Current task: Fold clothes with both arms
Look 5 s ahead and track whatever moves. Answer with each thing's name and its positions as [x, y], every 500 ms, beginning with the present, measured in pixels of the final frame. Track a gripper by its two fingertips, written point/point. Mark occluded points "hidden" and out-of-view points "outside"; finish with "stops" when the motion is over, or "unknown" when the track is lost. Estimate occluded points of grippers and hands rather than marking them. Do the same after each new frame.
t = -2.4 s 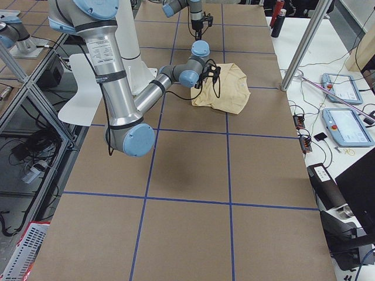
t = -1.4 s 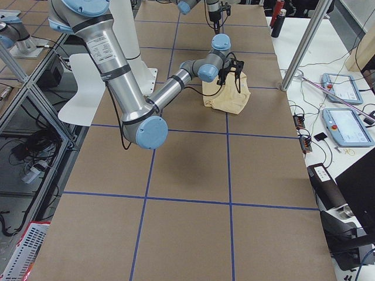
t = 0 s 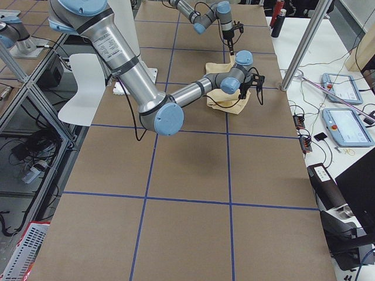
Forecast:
pale yellow shirt: [227, 87] [227, 87] [227, 87] [227, 87] [227, 87] [227, 87] [227, 87] [227, 87] [227, 87] [226, 87] [217, 86]
robot's right gripper: [244, 98]/[244, 98] [245, 98]/[245, 98] [243, 95]/[243, 95] [245, 91]/[243, 98] [245, 90]/[241, 102] [229, 93]/[225, 105] [216, 96]/[212, 108] [213, 98]/[209, 109] [211, 100]/[209, 105] [208, 100]/[207, 101] [198, 91]/[198, 92]

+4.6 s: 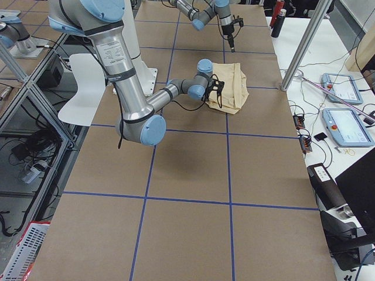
pale yellow shirt: [226, 87] [215, 86] [204, 84] [195, 83] stops
robot's left gripper: [232, 48]/[233, 53] [232, 48]/[233, 53] [232, 48]/[233, 53] [232, 48]/[233, 53] [229, 46]/[229, 51] [218, 51]/[218, 55] [208, 58]/[207, 62] [207, 60]/[207, 64] [207, 62]/[207, 66] stops
robot's right gripper: [207, 99]/[207, 100] [195, 88]/[194, 89] [176, 78]/[176, 79] [167, 73]/[165, 77] [181, 70]/[175, 80] [200, 70]/[195, 82] [209, 70]/[204, 82] stops

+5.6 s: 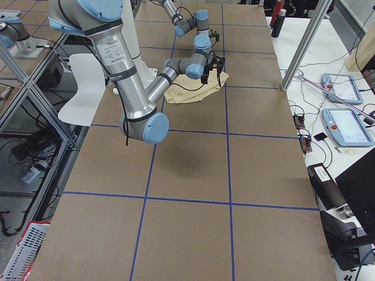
pale yellow shirt: [195, 83] [200, 81] [204, 80] [208, 79] [211, 79] stops
robot's left gripper: [207, 64]/[207, 64] [215, 65]/[215, 65] [230, 65]/[230, 65] [240, 66]/[240, 66] [242, 62]/[244, 65] [244, 52]/[246, 56] [236, 44]/[237, 47] [231, 41]/[232, 44] stops
robot's right gripper: [211, 71]/[206, 83] [211, 71]/[207, 84] [211, 72]/[207, 84] [211, 73]/[207, 85] [211, 74]/[206, 87] [209, 76]/[205, 88] [205, 74]/[203, 84] [199, 78]/[199, 87] [198, 82]/[199, 90] [198, 84]/[198, 92] [197, 86]/[198, 93]

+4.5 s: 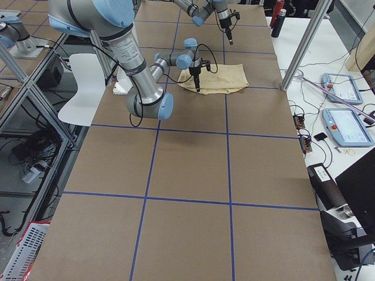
robot's right gripper: [198, 84]/[199, 92] [197, 86]/[198, 93] [197, 87]/[198, 94] [198, 90]/[200, 97] [199, 85]/[201, 93] [201, 79]/[203, 87] stops

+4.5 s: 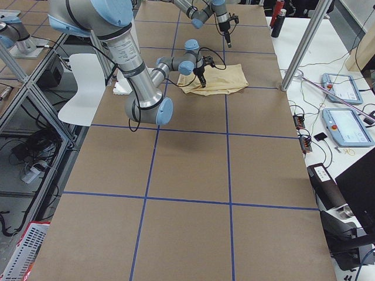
robot's right gripper: [202, 84]/[204, 87] [203, 86]/[203, 87] [205, 86]/[205, 86] [206, 89]/[206, 89] [201, 91]/[201, 91] [201, 92]/[202, 93] [212, 81]/[215, 88] [224, 79]/[228, 87] [230, 83]/[234, 91] [232, 87]/[236, 93] [232, 89]/[237, 96]

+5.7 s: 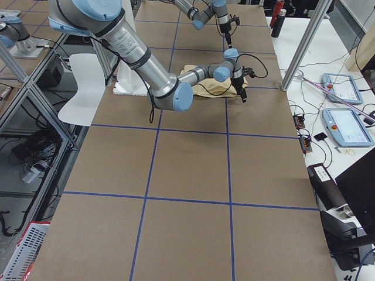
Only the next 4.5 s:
robot's right gripper: [239, 95]/[244, 102] [237, 87]/[242, 95] [224, 86]/[228, 94] [221, 92]/[225, 99] [221, 96]/[225, 104] [222, 91]/[225, 101] [216, 81]/[215, 92] [203, 79]/[197, 89] [193, 83]/[186, 92] [187, 87]/[180, 95]

